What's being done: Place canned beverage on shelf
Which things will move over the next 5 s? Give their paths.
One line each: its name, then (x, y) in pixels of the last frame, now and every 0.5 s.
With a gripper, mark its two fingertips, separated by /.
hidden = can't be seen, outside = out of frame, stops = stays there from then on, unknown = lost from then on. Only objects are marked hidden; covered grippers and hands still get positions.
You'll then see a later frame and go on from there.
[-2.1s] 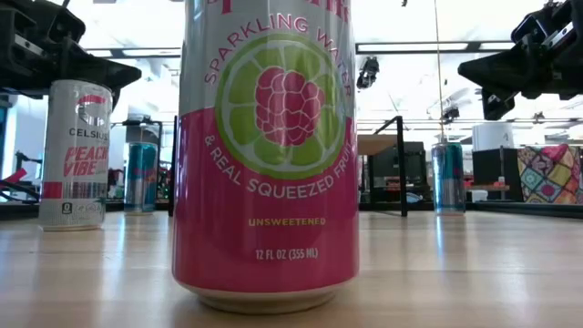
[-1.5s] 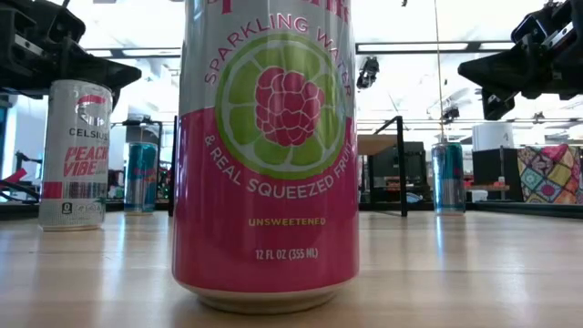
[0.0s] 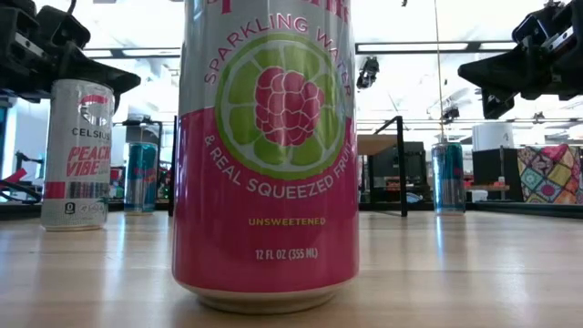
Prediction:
white Celsius Peach Vibe can: (78, 155) (82, 155) (85, 155) (90, 155) stops
slim blue and silver can: (140, 178) (140, 178) (140, 178) (140, 178) (140, 178) (140, 178) (140, 178) (140, 178) (140, 178) (142, 177) (146, 166)
robot's left gripper: (147, 77)/(147, 77) (148, 73)/(148, 73) (158, 80)/(158, 80) (160, 77)/(160, 77) (151, 75)/(151, 75) (147, 74)/(153, 71) (143, 91)/(153, 89) (135, 123)/(162, 124) (134, 144)/(161, 148) (142, 155)/(159, 159) (148, 140)/(164, 142)
robot's right gripper: (459, 87)/(459, 87) (459, 86)/(459, 86) (457, 44)/(457, 44) (443, 73)/(442, 78) (437, 61)/(443, 69) (424, 65)/(432, 69) (412, 66)/(421, 71) (400, 51)/(409, 54) (397, 59)/(407, 65) (386, 80)/(397, 85) (390, 75)/(399, 81)

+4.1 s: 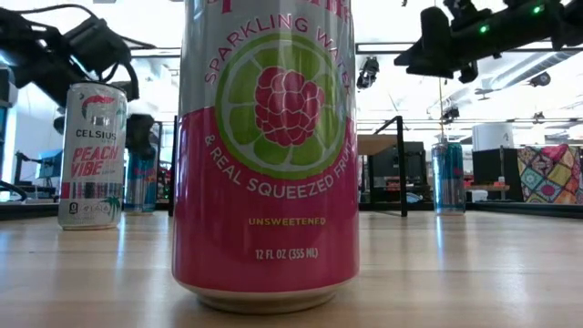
slim blue and silver can: (140, 178) (142, 177) (148, 155) hidden hidden hidden hidden hidden hidden hidden hidden
robot's left gripper: (132, 149)/(158, 153) (147, 156)/(162, 158) (151, 129)/(167, 131) (184, 73)/(197, 74) (234, 78)/(245, 78) (243, 99)/(252, 97) (261, 105)/(268, 101) (268, 105)/(274, 101) (269, 105)/(276, 99) (238, 81)/(245, 71) (208, 76)/(212, 59)
robot's right gripper: (394, 66)/(404, 72) (385, 77)/(395, 83) (392, 74)/(401, 79) (394, 70)/(403, 76) (393, 69)/(400, 75) (394, 73)/(401, 78) (395, 74)/(402, 79) (395, 77)/(402, 82) stops

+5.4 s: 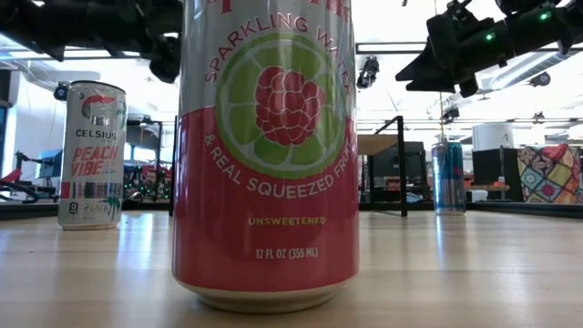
robot's left gripper: (231, 49)/(225, 23) (280, 74)/(285, 52) (311, 96)/(320, 74) (314, 108)/(324, 77) (338, 131)/(359, 106) (331, 126)/(342, 114) (272, 47)/(274, 33) (263, 70)/(266, 60) (283, 85)/(286, 77) (277, 91)/(281, 84) (276, 91)/(282, 83)

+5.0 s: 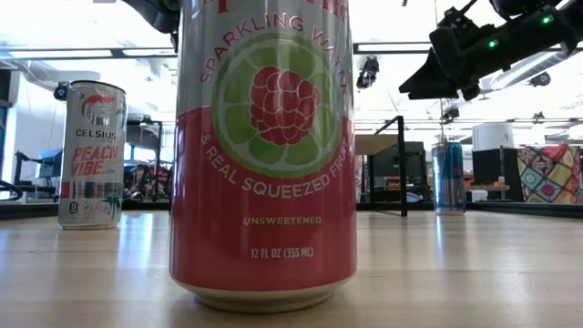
slim blue and silver can: (448, 179) (448, 179) (448, 179) (449, 178) (450, 178) (451, 172) (437, 125) (415, 128) (387, 147) (348, 169) hidden
robot's left gripper: (276, 91)/(282, 83) (245, 46)/(251, 37) (244, 36)/(245, 20) (244, 48)/(248, 32) (246, 50)/(250, 36) (244, 54)/(250, 41) (251, 62)/(260, 51) (293, 85)/(304, 74) (292, 79)/(302, 72) (262, 78)/(272, 73) (265, 84)/(275, 80)
robot's right gripper: (400, 91)/(408, 97) (406, 92)/(417, 94) (431, 103)/(444, 102) (438, 140)/(462, 135) (439, 154)/(456, 150) (440, 144)/(455, 144) (430, 99)/(445, 101) (419, 70)/(432, 77) (374, 116)/(385, 122) (332, 139)/(345, 140) (330, 80)/(343, 90)

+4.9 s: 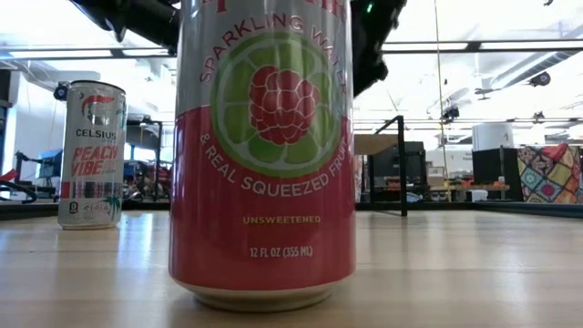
robot's left gripper: (263, 79)/(273, 75) (275, 127)/(286, 121) (285, 134)/(303, 128) (320, 123)/(345, 111) (324, 136)/(351, 124) (328, 133)/(354, 126) (320, 103)/(339, 98) (278, 32)/(288, 20) (278, 50)/(284, 42) (274, 59)/(280, 52) (270, 70)/(277, 63)
robot's right gripper: (323, 100)/(338, 107) (376, 58)/(387, 64) (398, 72)/(409, 82) (398, 61)/(409, 73) (399, 60)/(409, 72) (399, 61)/(409, 72) (399, 62)/(409, 73) stops

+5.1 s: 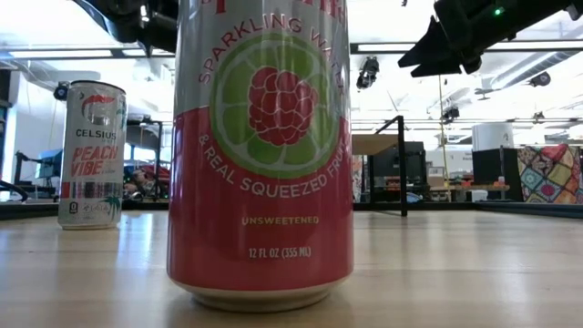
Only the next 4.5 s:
robot's left gripper: (271, 72)/(278, 65) (267, 72)/(278, 62) (231, 44)/(243, 33) (233, 24)/(238, 3) (251, 14)/outside (279, 14)/outside outside (281, 3)/outside stops
robot's right gripper: (400, 66)/(411, 75) (401, 68)/(411, 77) (401, 69)/(411, 78) (439, 72)/(444, 92) (524, 64)/(526, 88) outside outside outside outside outside

